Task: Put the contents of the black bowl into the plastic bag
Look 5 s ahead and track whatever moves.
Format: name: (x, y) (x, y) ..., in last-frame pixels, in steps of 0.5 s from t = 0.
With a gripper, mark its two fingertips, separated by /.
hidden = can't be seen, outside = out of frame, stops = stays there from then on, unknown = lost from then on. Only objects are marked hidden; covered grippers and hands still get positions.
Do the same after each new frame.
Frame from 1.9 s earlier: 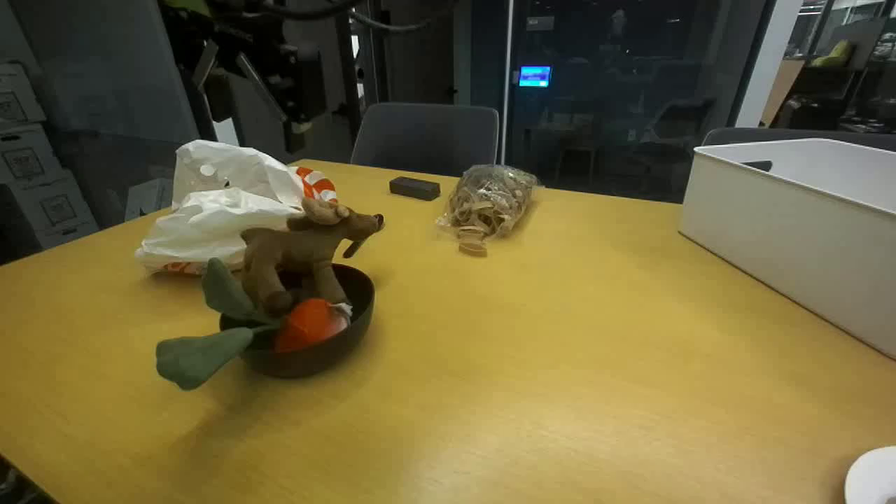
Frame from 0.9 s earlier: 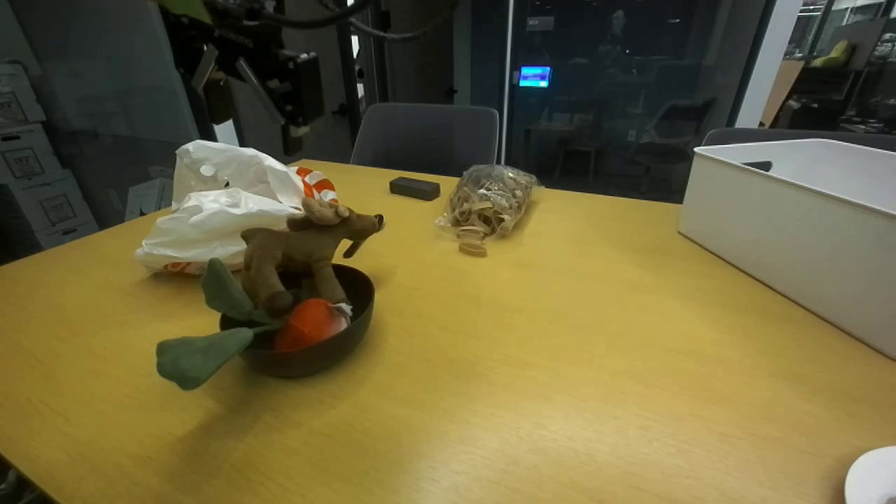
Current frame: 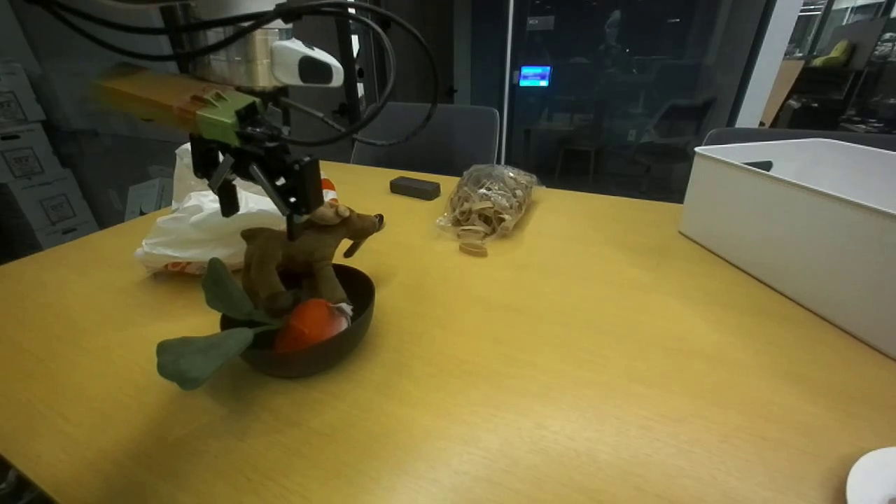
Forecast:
brown plush deer: (298, 255) (303, 258) (316, 256) (323, 244) (300, 165) (199, 119) (142, 140) (98, 177) (97, 183) (130, 181) (180, 180)
gripper: (294, 238)/(234, 217) (336, 257)/(278, 249) (330, 263)/(304, 258) (327, 250)/(319, 249) (312, 166)/(303, 164) (203, 113)/(192, 112) (108, 106)/(95, 105) (100, 170)/(87, 169) (86, 167)/(73, 166) (160, 168)/(150, 168) (217, 178)/(208, 179)

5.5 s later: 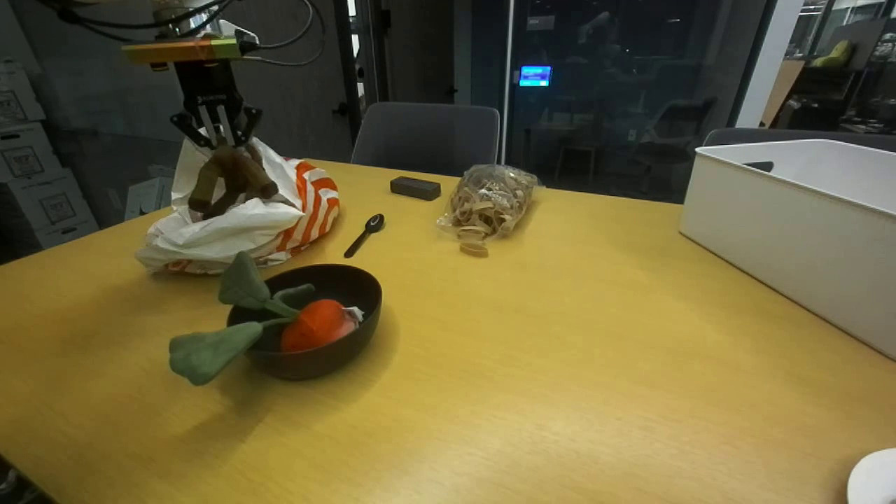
brown plush deer: (232, 179) (240, 184) (247, 189) (249, 190) (249, 190) (249, 190) (249, 190) (249, 190) hidden hidden hidden
red plush radish with green leaves: (267, 321) (267, 321) (267, 321) (267, 321) (267, 321) (267, 321) (267, 321) (267, 321) (263, 323) (273, 328) (284, 328)
gripper: (239, 171)/(231, 172) (232, 178)/(224, 177) (260, 169)/(234, 165) (266, 142)/(211, 129) (264, 158)/(200, 137) (271, 212)/(206, 188) (286, 219)/(225, 197) (328, 259)/(277, 238) (310, 314)/(264, 285) (331, 330)/(285, 306) (340, 330)/(317, 320)

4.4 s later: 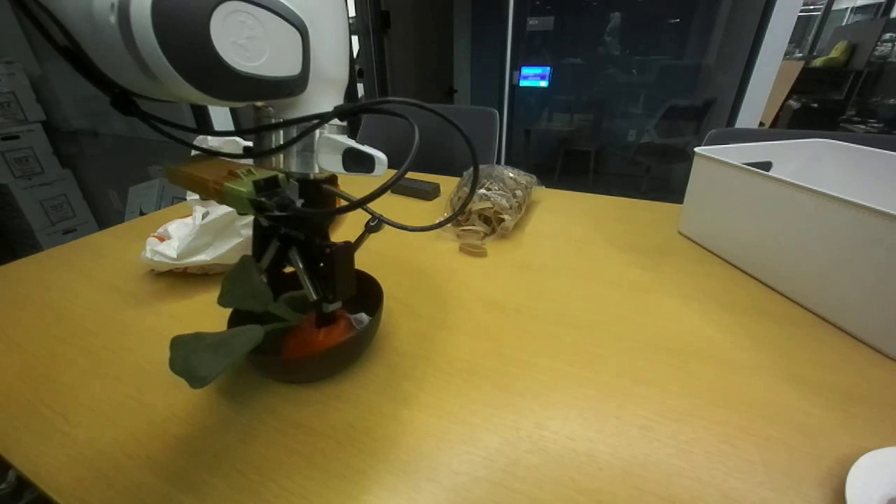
red plush radish with green leaves: (270, 328) (282, 328) (302, 318) (315, 283) (295, 211) (218, 162) (155, 138) (148, 146) (176, 167) (233, 182) (250, 183)
white and red plastic bag: (246, 207) (246, 207) (246, 207) (246, 207) (246, 207) (246, 207) (246, 207) (246, 207) (246, 207) (258, 209) (275, 206)
gripper: (324, 330)/(278, 304) (340, 331)/(313, 319) (341, 321)/(333, 317) (361, 276)/(355, 274) (336, 194)/(329, 192) (252, 136)/(243, 136) (171, 117)/(162, 118) (166, 140)/(158, 141) (189, 158)/(181, 159) (254, 186)/(244, 188) (283, 186)/(251, 188)

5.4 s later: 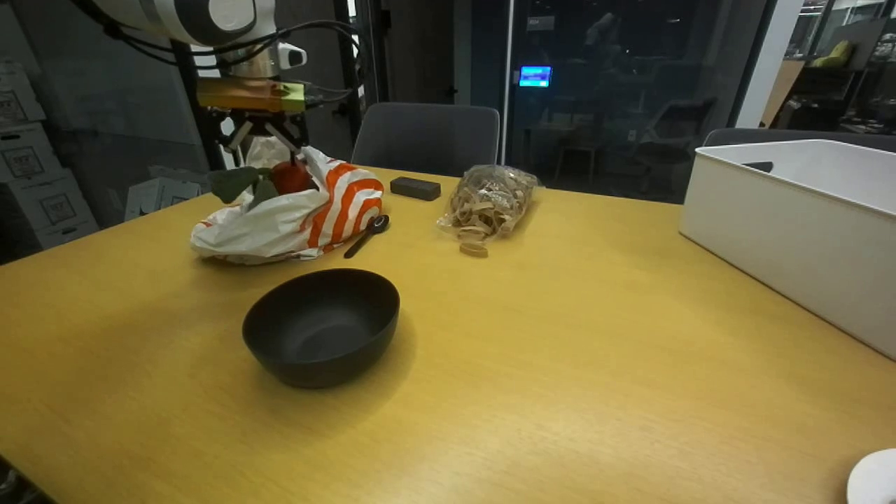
red plush radish with green leaves: (262, 183) (239, 203) (238, 204) (237, 209) (237, 209) (237, 209) (236, 212) (232, 213) hidden hidden hidden
white and red plastic bag: (288, 204) (287, 204) (287, 204) (287, 204) (287, 204) (287, 205) (286, 206) (281, 206) (263, 210) (249, 212) (258, 193)
gripper: (293, 166)/(242, 165) (303, 169)/(248, 164) (288, 206)/(227, 203) (278, 219)/(217, 229) (292, 215)/(244, 236) (293, 228)/(273, 238) (278, 248)/(278, 249) (222, 240)/(221, 240) (180, 205)/(179, 205) (172, 159)/(171, 159) (223, 96)/(222, 96)

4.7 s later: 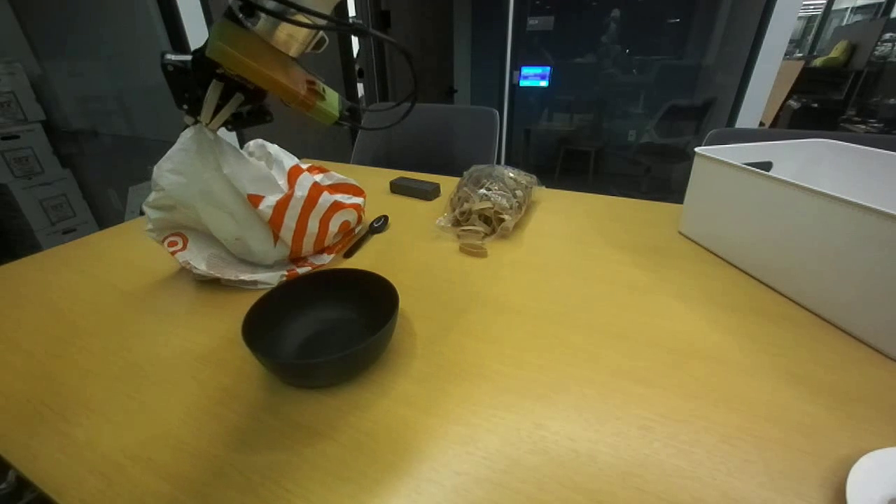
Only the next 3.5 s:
white and red plastic bag: (249, 210) (262, 184) (265, 202) (265, 215) (260, 209) stops
gripper: (189, 140)/(188, 139) (235, 80)/(234, 79) (258, 144)/(257, 144) (277, 164)/(276, 164) (277, 133)/(236, 128) (238, 106)/(159, 98) (221, 112)/(143, 113) (226, 116)/(150, 120)

